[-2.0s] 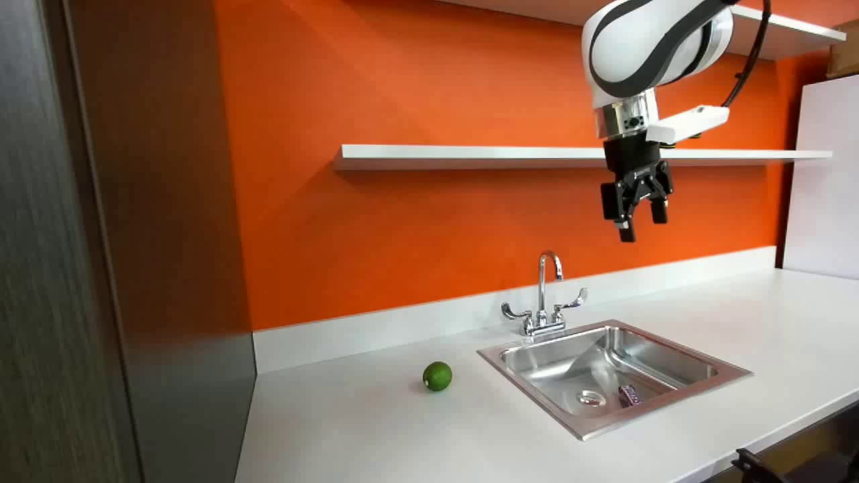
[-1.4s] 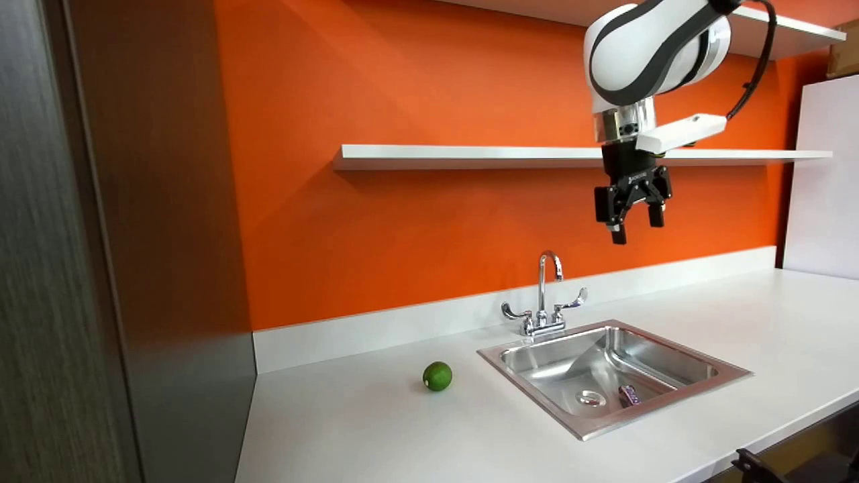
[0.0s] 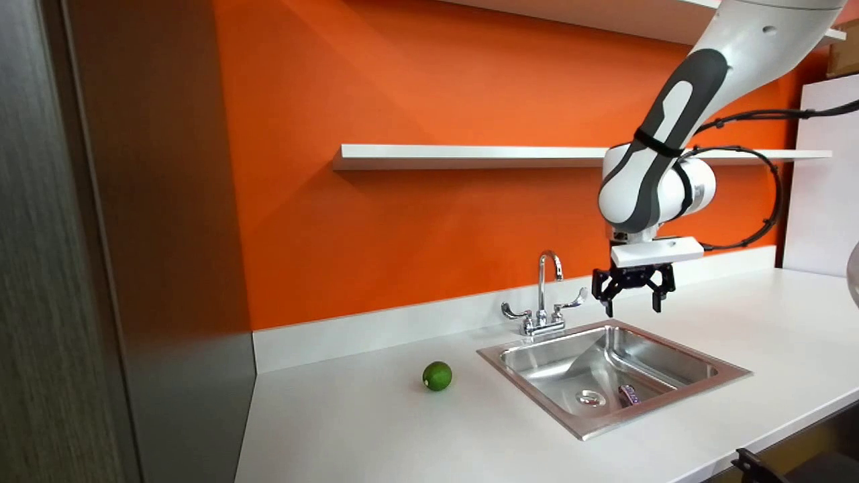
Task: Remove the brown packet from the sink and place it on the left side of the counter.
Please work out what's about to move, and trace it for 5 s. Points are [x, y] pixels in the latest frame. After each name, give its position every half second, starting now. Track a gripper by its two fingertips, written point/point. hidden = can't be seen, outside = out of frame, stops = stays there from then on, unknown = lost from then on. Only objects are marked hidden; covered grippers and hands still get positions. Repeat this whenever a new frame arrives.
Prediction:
gripper: [654, 310]/[612, 316] [664, 331]/[622, 336] [663, 351]/[622, 356] [659, 371]/[618, 375] [660, 375]/[619, 379] [660, 376]/[619, 380] [659, 384]/[618, 386] [652, 387]/[612, 390] [648, 395]/[608, 397] stops

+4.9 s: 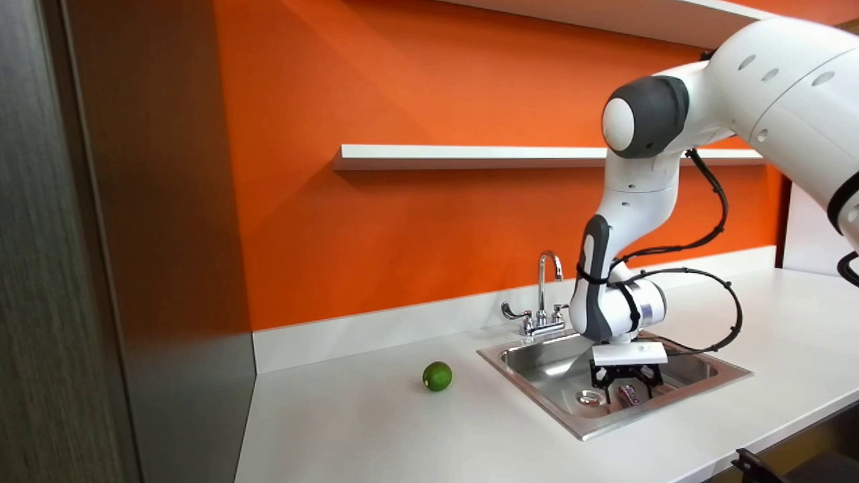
brown snack packet: [631, 398] [628, 398] [624, 395] [620, 392] [611, 378] [602, 363] [581, 350] [553, 351] [524, 370] [508, 394] [504, 400]
gripper: [649, 399]/[610, 402] [638, 406]/[621, 407] [631, 407]/[624, 407] [624, 398]/[617, 398] [613, 379]/[607, 381] [603, 364]/[597, 367] [585, 349]/[580, 353] [554, 348]/[550, 353] [524, 367]/[521, 373] [507, 398]/[505, 405] [509, 385]/[501, 406]

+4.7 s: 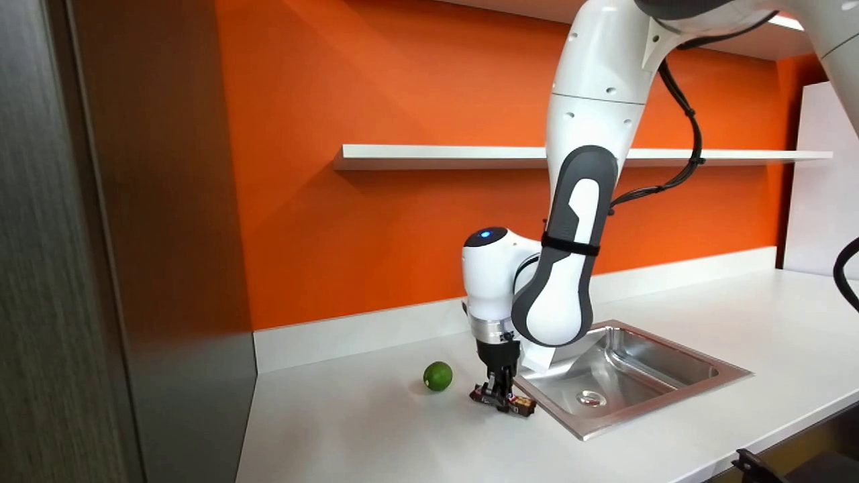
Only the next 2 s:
gripper: [505, 399]/[502, 408] [514, 373]/[503, 399] [533, 349]/[512, 373] [542, 346]/[514, 363] [561, 350]/[529, 363]

